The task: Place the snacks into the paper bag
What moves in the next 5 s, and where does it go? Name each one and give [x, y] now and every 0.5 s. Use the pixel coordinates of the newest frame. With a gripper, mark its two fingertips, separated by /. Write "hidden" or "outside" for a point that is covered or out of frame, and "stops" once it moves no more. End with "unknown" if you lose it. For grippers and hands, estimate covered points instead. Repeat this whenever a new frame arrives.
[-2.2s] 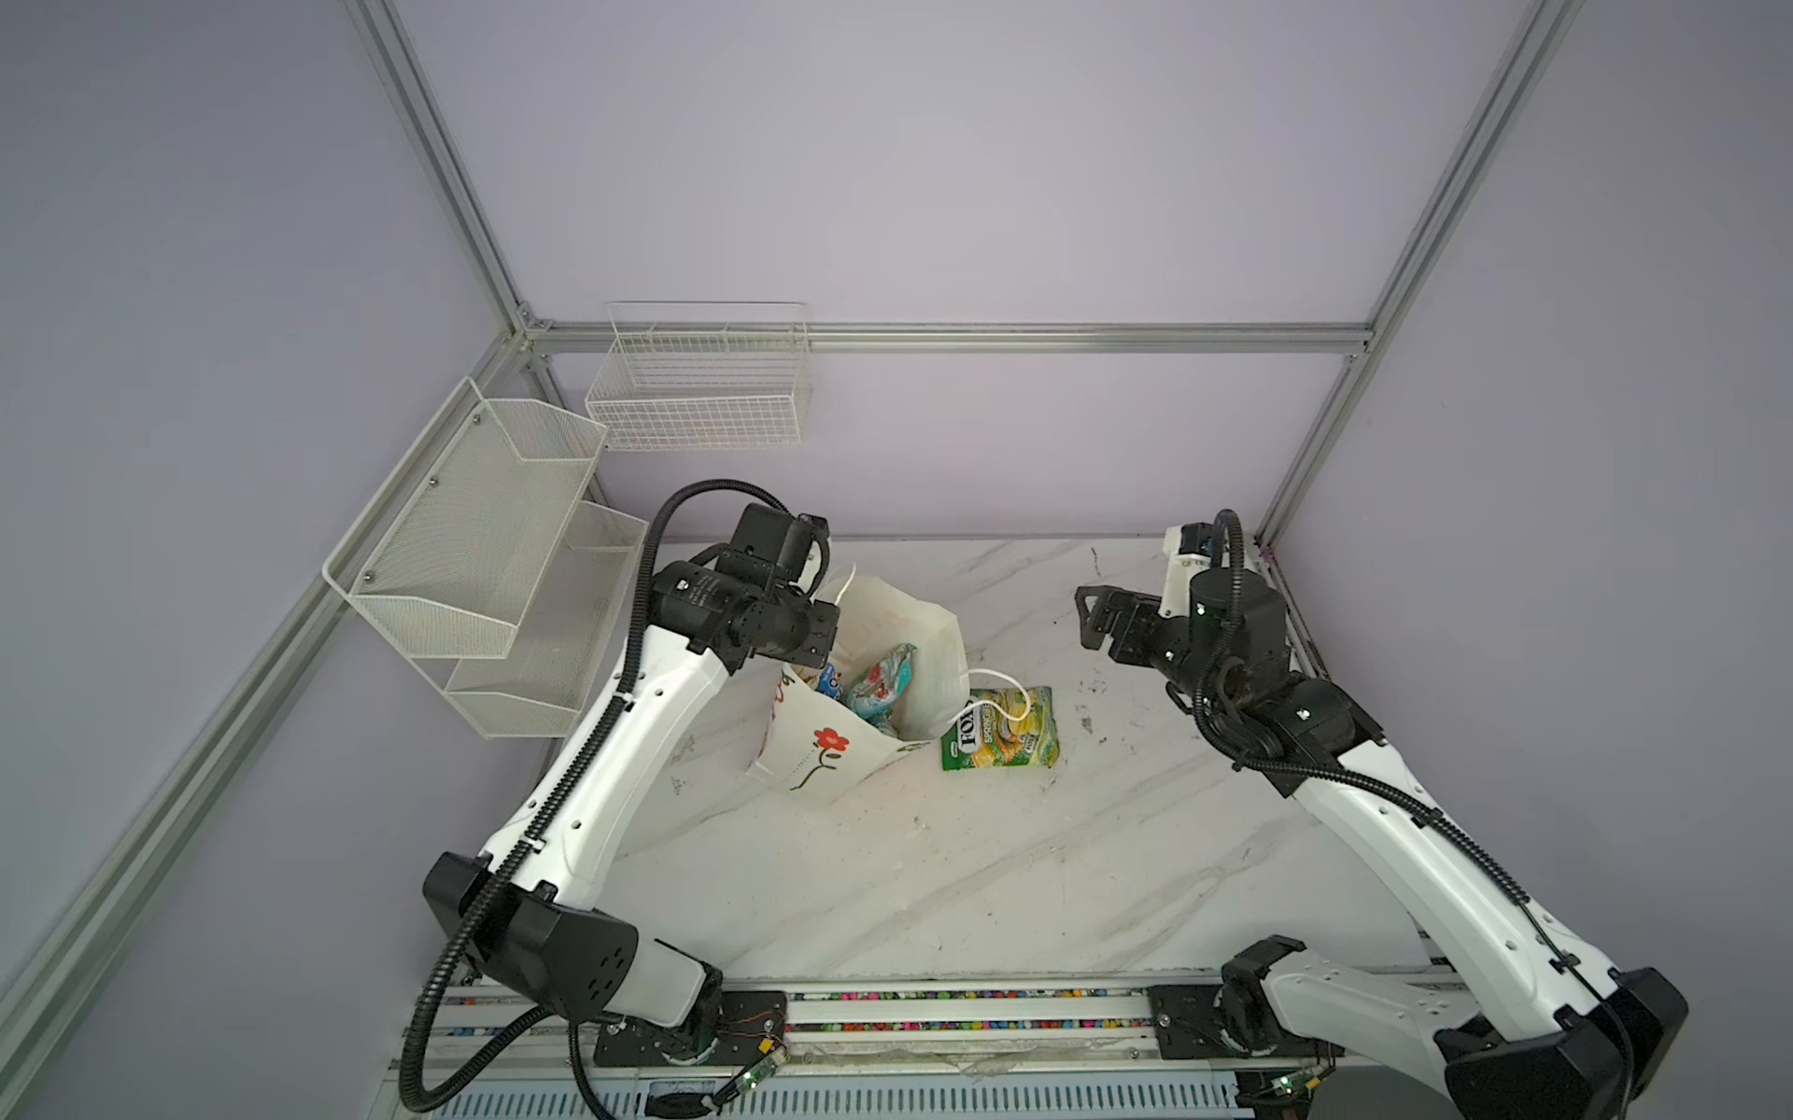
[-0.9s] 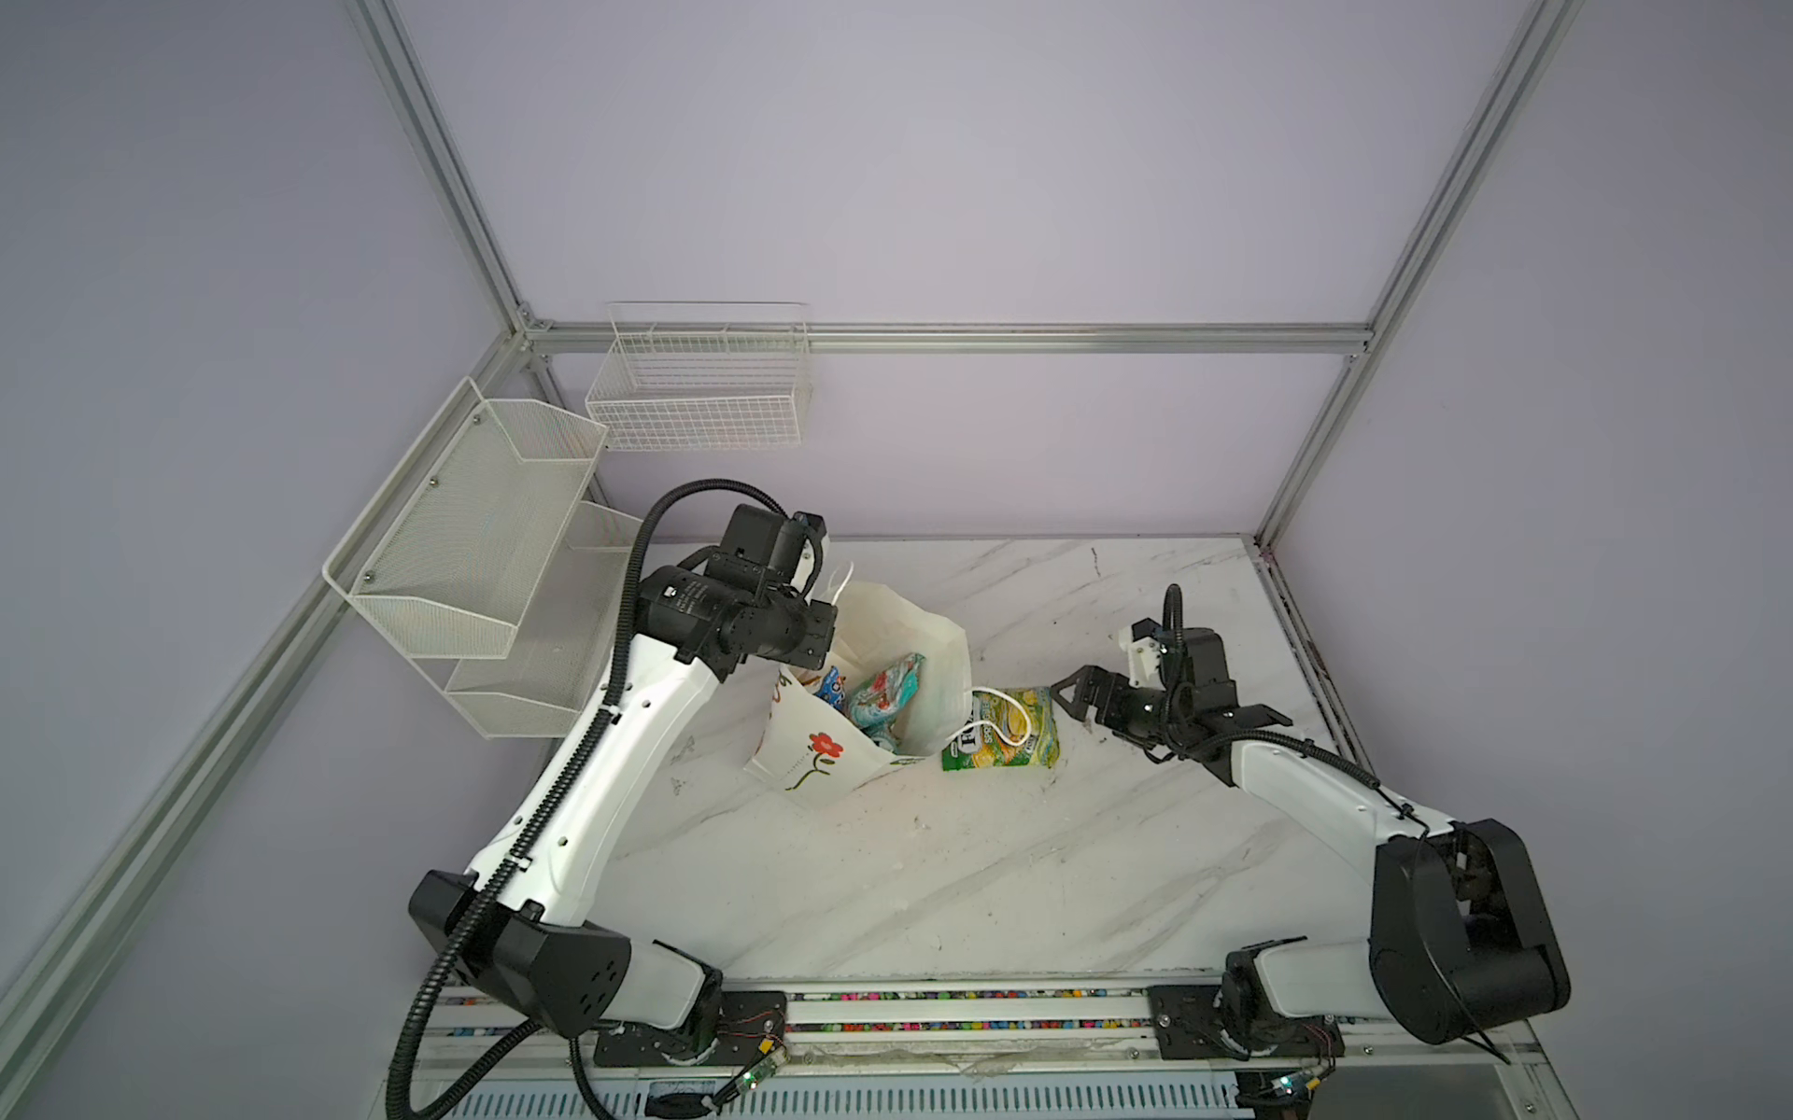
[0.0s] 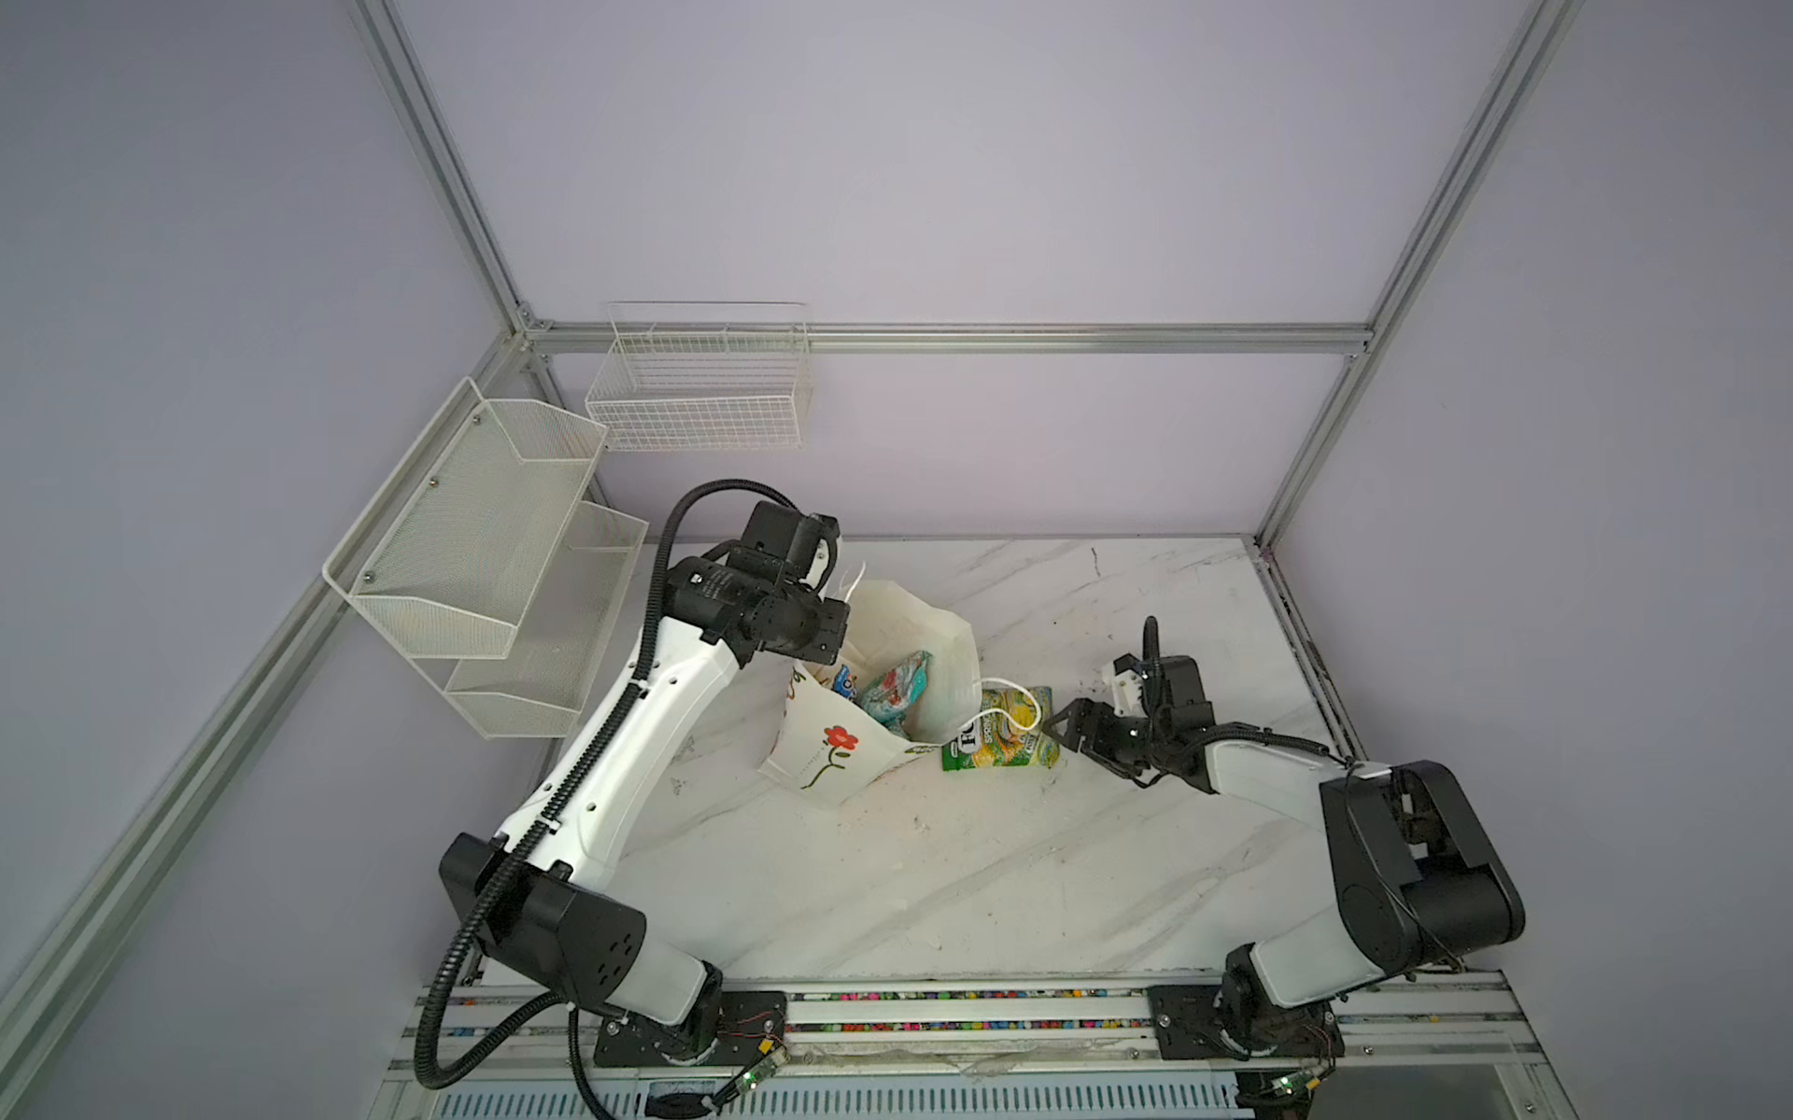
green and yellow snack packet: [1000, 728] [998, 728] [997, 730] [999, 729] [1019, 721] [1043, 699] [1062, 669] [1060, 647] [1058, 625] [1045, 613] [989, 641]
robot's right gripper: [1045, 727]/[1081, 747] [1038, 735]/[1068, 753] [1024, 740]/[1047, 753] [1034, 750]/[1038, 752] [1047, 735]/[1050, 737] [1059, 709]/[1062, 711] [1077, 664]/[1081, 665] [1094, 635]/[1098, 636] [1109, 609]/[1112, 609] [1068, 622]/[1071, 621] [1007, 655]/[1010, 653]

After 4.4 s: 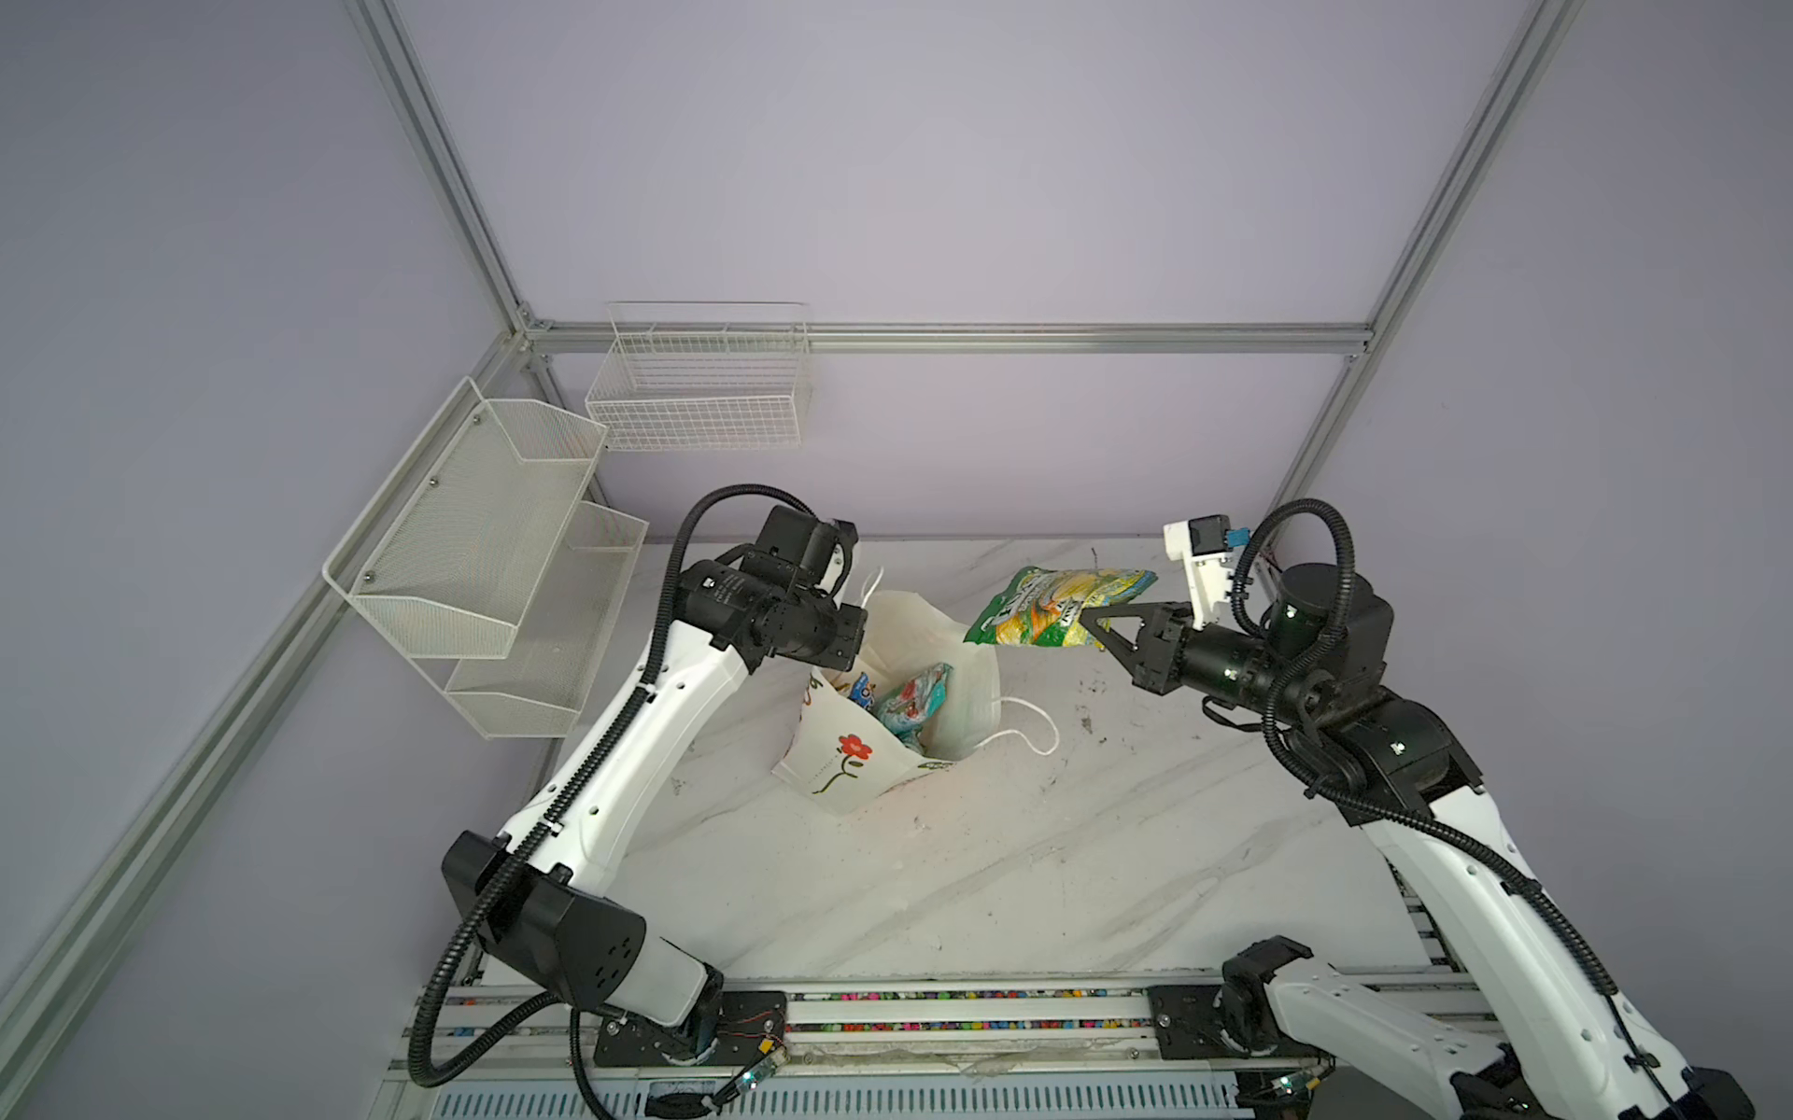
green and yellow snack packet: [1056, 608] [1000, 636] [952, 658] [927, 658] [916, 652] [902, 656] [890, 660] [889, 672] [892, 684] [895, 696] [898, 703]
robot's right gripper: [1082, 617]/[1085, 616] [1021, 646]/[1024, 644] [976, 664]/[980, 662] [948, 658]/[952, 656] [927, 655]/[932, 653] [901, 660]/[905, 658] [886, 665]/[891, 663] [880, 671]/[885, 669] [832, 689]/[890, 657] [877, 658]/[942, 634] [952, 655]/[1022, 650]

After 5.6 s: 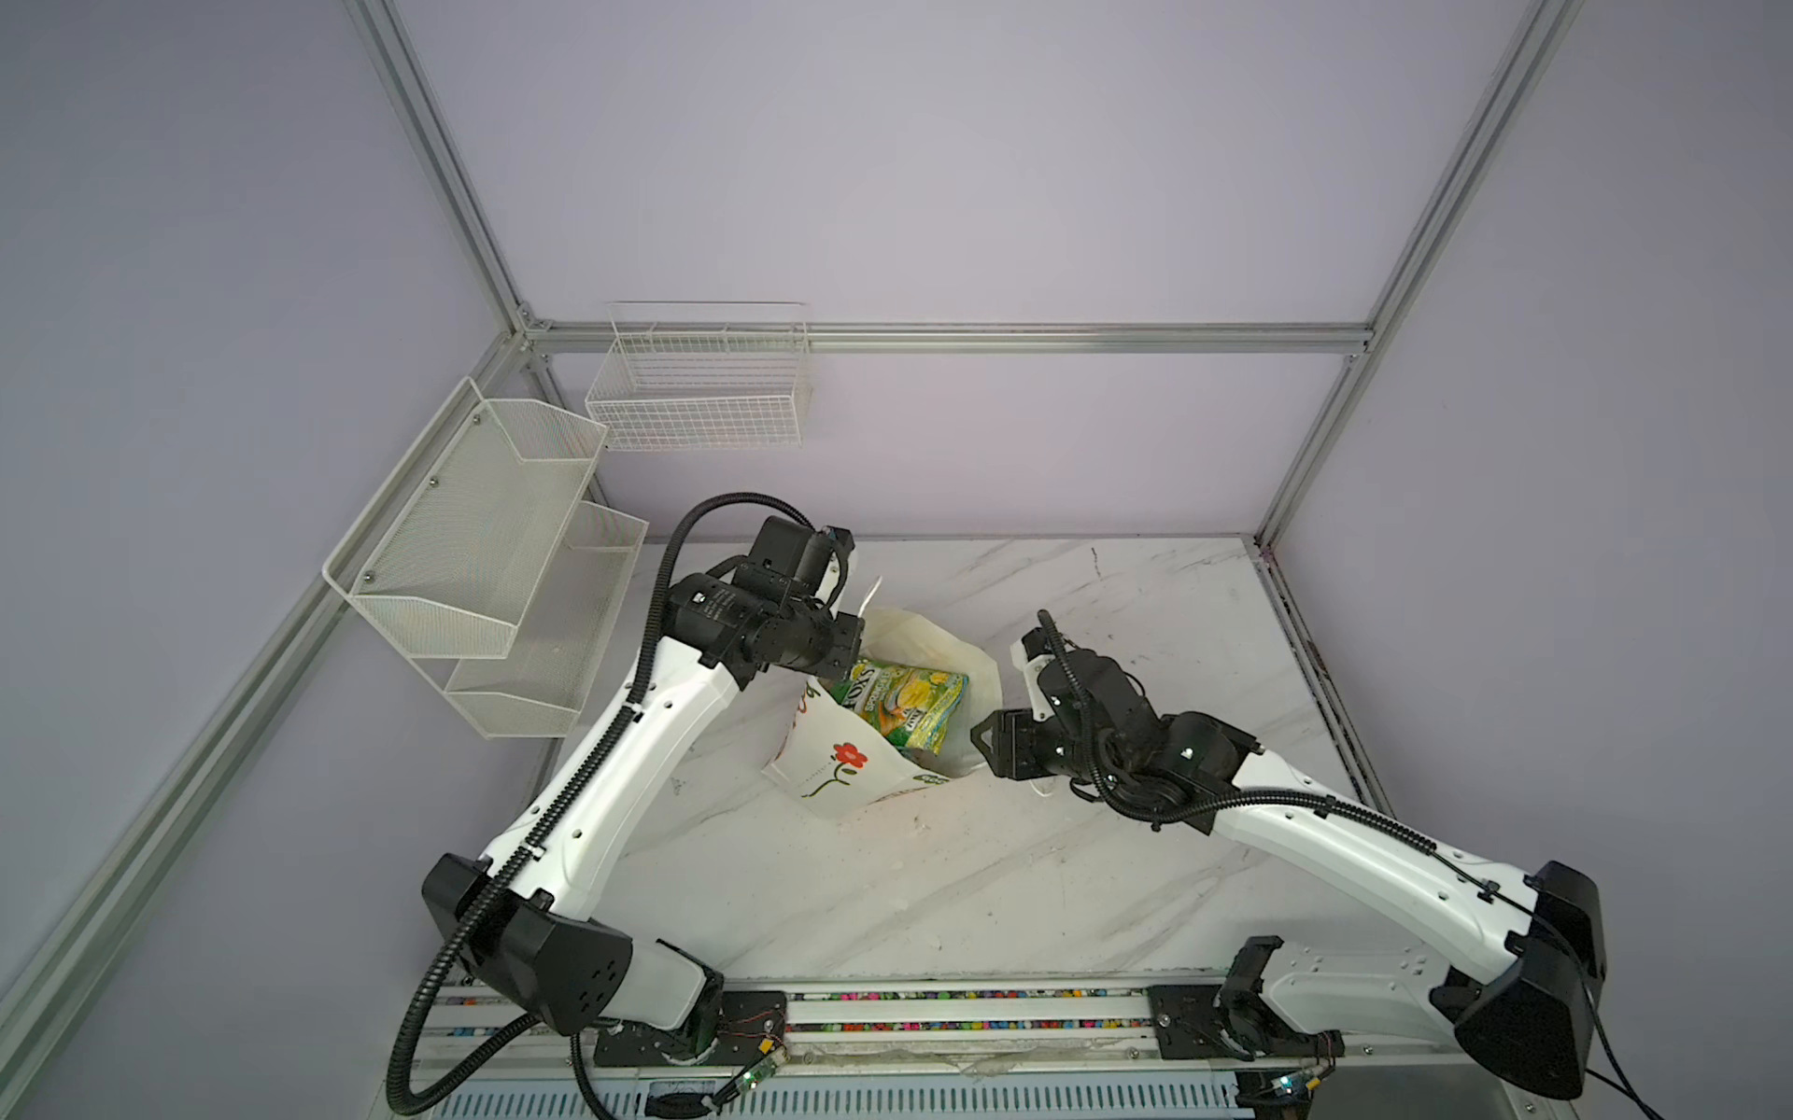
white paper bag with red flower: [885, 714] [885, 706] [913, 697] [934, 690] [946, 682] [962, 670] [972, 656] [977, 648] stops
green and yellow snack packet: [905, 703] [897, 703] [921, 693] [941, 683] [955, 672] [968, 660] [968, 646] [967, 633] stops
teal and red snack packet: hidden [902, 742] [935, 727] [961, 716] [976, 706] [990, 690] [994, 662] [1000, 635] stops
robot's left gripper: [841, 645]/[843, 645] [844, 645]/[846, 645] [867, 664]/[870, 665] [877, 664]/[880, 664] [897, 672]/[899, 673] [915, 661]/[917, 661] [928, 651]/[930, 651] [933, 634]/[935, 634] [919, 615]/[947, 612] [897, 593]/[960, 588] [838, 549]/[915, 551]
robot's right gripper: [973, 734]/[1010, 731] [964, 714]/[967, 713] [983, 670]/[985, 670] [1002, 654]/[1004, 654] [1015, 641]/[1018, 641] [1027, 618]/[1030, 618] [1031, 602]/[1033, 602] [1027, 585]/[1030, 585] [1008, 574]/[1041, 577] [1001, 562]/[1060, 565] [1021, 539]/[1083, 542]

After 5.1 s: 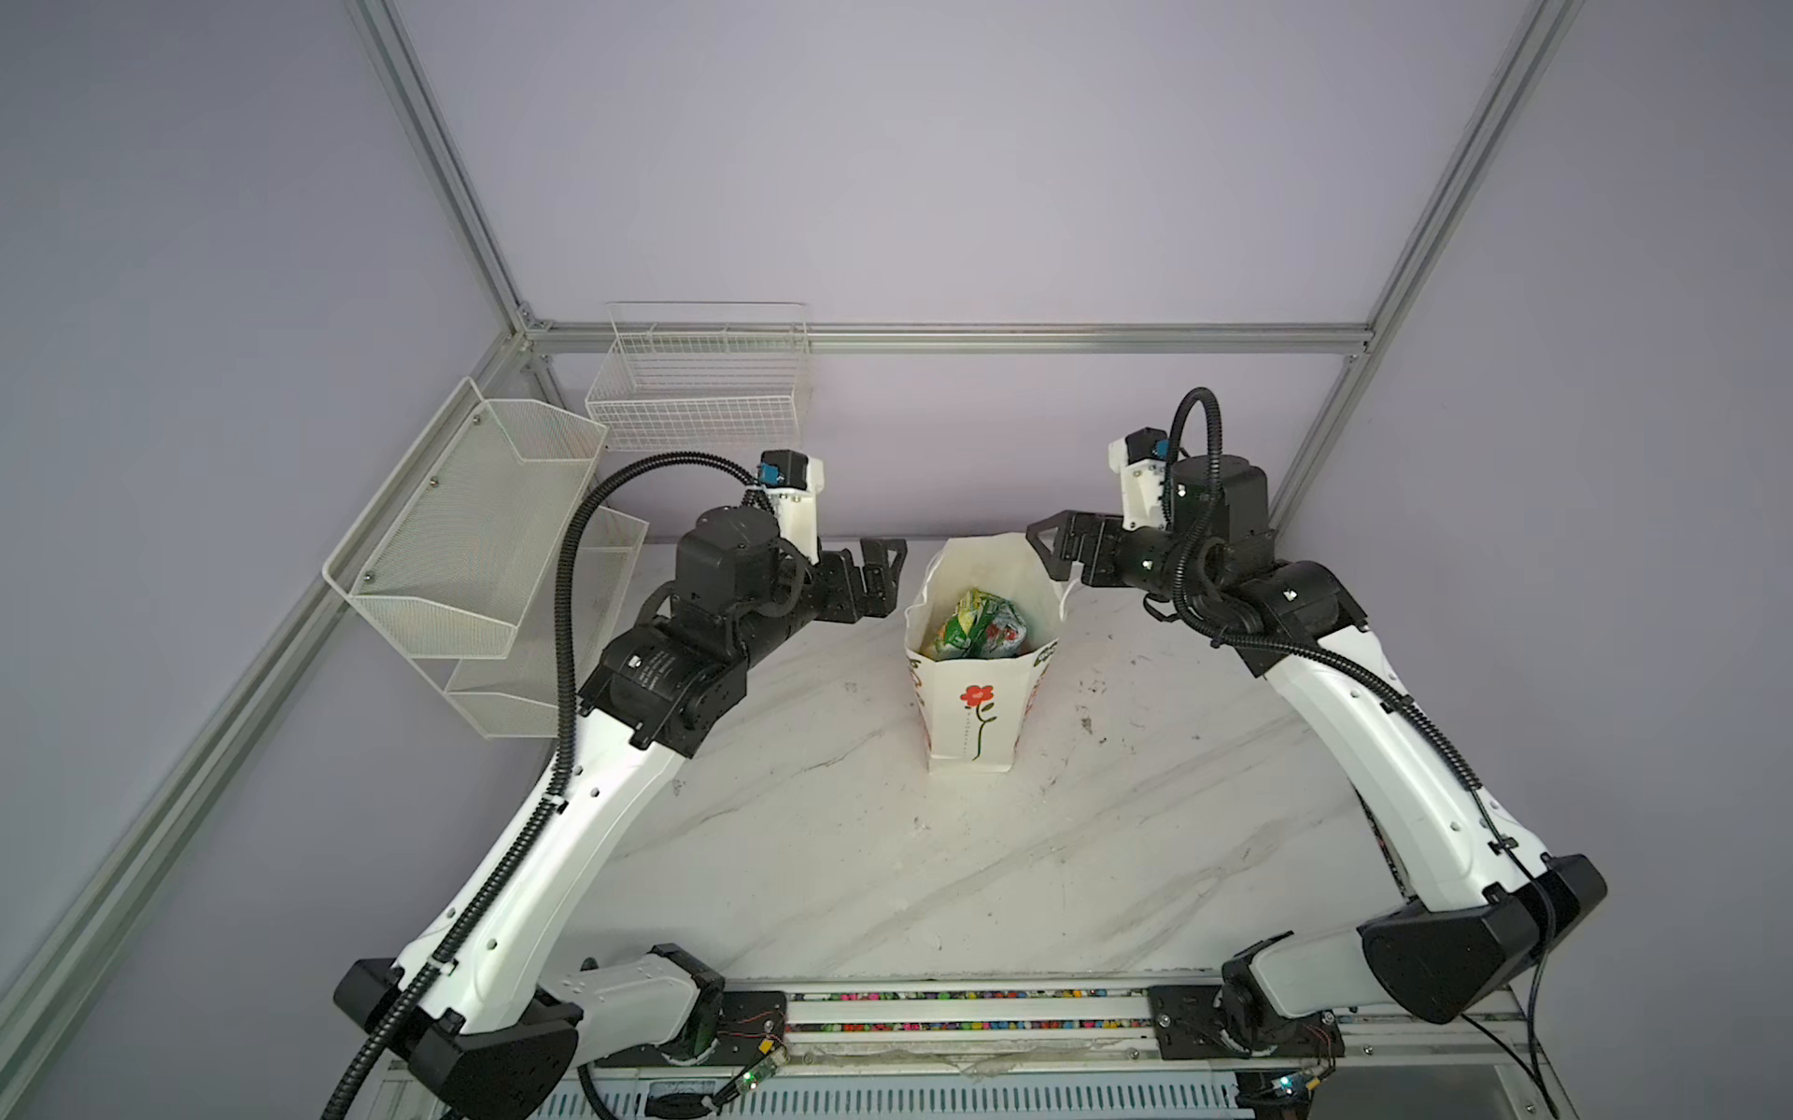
robot's left gripper: [822, 541]/[902, 544] [766, 539]/[855, 545] [733, 557]/[825, 565] [668, 618]/[764, 616] [667, 664]/[758, 662] [680, 718]/[763, 713] [674, 736]/[754, 728] [672, 761]/[750, 754] [662, 762]/[741, 747] [648, 769]/[728, 746] [646, 770]/[726, 747]
robot's right gripper: [1030, 531]/[1093, 534] [1077, 521]/[1148, 523] [1139, 545]/[1212, 547] [1149, 586]/[1225, 592] [1166, 617]/[1244, 631] [1177, 666]/[1257, 683] [1195, 686]/[1275, 707] [1190, 704]/[1268, 728] [1191, 705]/[1268, 731] [1214, 701]/[1289, 735] [1211, 699]/[1286, 731]

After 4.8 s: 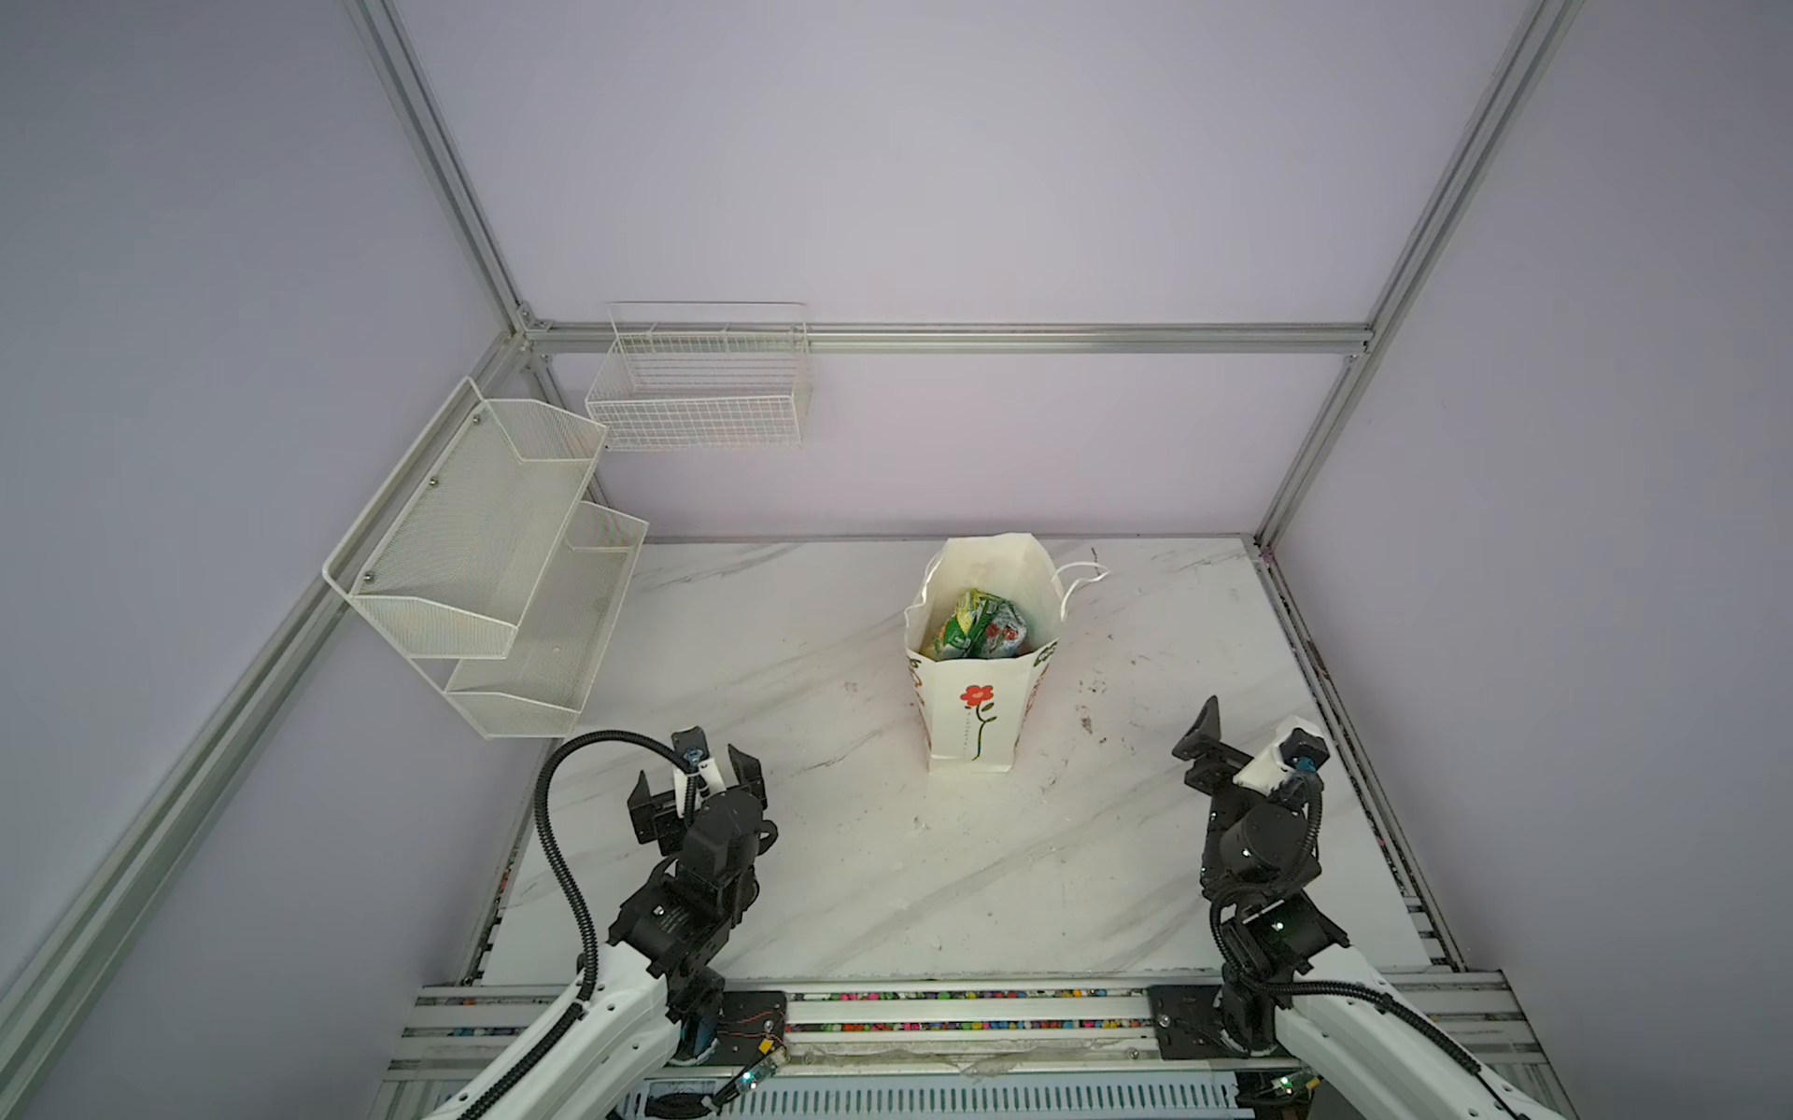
robot's left gripper: [646, 771]/[727, 748] [643, 767]/[724, 742] [649, 759]/[727, 737] [639, 755]/[717, 730] [640, 754]/[716, 730] [640, 754]/[716, 731] [639, 752]/[714, 728] [641, 745]/[715, 722] stops
robot's right gripper: [1212, 700]/[1286, 733] [1207, 701]/[1282, 732] [1199, 697]/[1274, 727] [1195, 695]/[1269, 723] [1187, 684]/[1261, 710] [1190, 678]/[1262, 705] [1186, 670]/[1258, 696] [1182, 662]/[1252, 688] [1184, 659]/[1255, 685] [1184, 658]/[1254, 685] [1161, 686]/[1230, 704]

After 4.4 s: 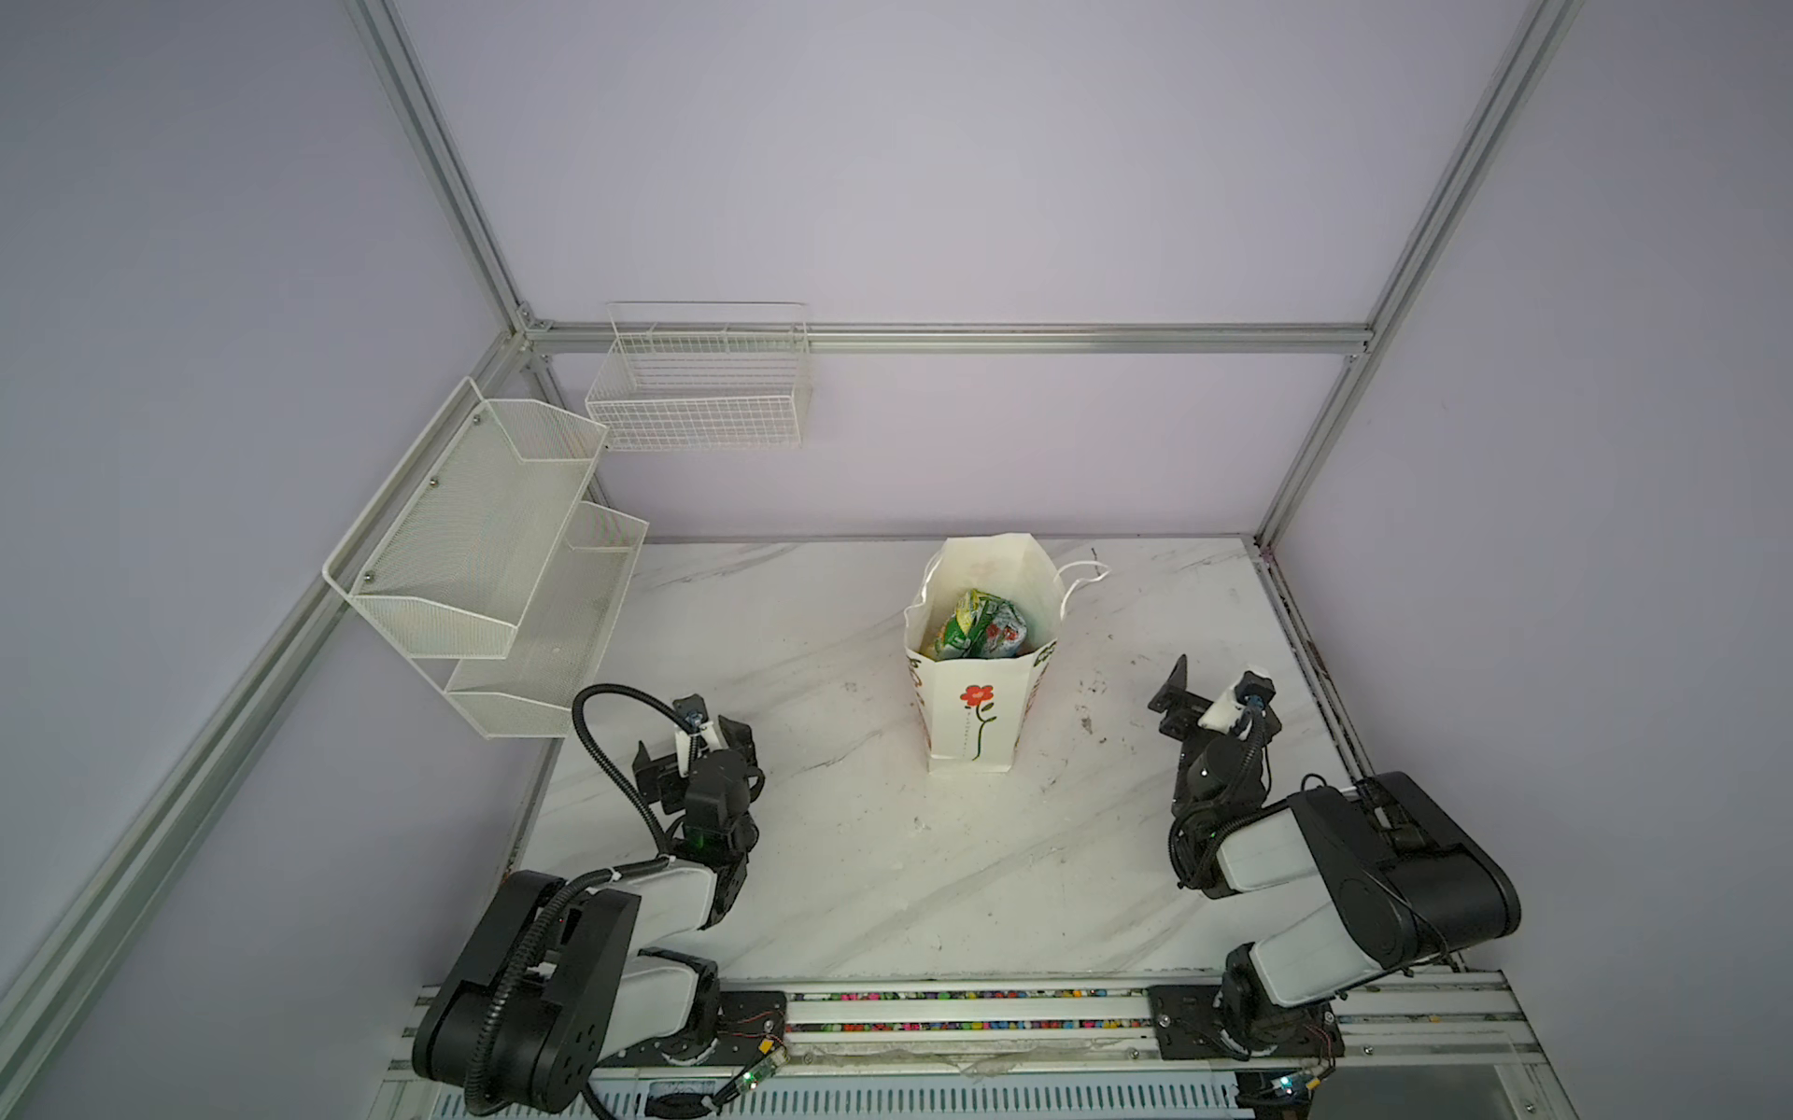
robot's left gripper: [643, 742]/[716, 720] [643, 735]/[715, 712] [644, 727]/[716, 705] [656, 711]/[728, 694] [676, 707]/[748, 699] [670, 704]/[739, 695] [680, 701]/[749, 696] stops
robot's right gripper: [1183, 659]/[1253, 685] [1169, 686]/[1238, 707] [1148, 685]/[1217, 697] [1144, 683]/[1214, 693] [1145, 638]/[1213, 651] stops

